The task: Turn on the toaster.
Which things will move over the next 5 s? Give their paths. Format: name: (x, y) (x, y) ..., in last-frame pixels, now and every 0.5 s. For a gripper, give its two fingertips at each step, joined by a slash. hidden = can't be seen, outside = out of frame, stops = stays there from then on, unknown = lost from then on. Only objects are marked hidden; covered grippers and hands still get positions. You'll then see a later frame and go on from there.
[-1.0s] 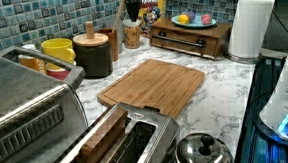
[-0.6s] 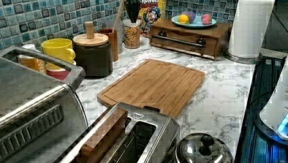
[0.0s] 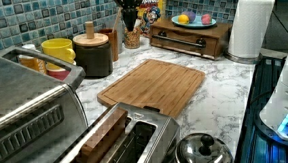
brown wooden block: (104, 139) (104, 139) (104, 139) (104, 139) (104, 139) (104, 139) (104, 139) (104, 139) (103, 142) (103, 148) (102, 154)
black robot gripper: (130, 32)/(131, 30) (126, 45)/(127, 43) (135, 67)/(137, 64) (151, 81)/(152, 79) (160, 86)/(161, 84) (159, 93)/(160, 91) (155, 90)/(156, 88) (150, 105)/(151, 102) (147, 115)/(149, 112) (146, 122)/(147, 119) (144, 128)/(146, 125)

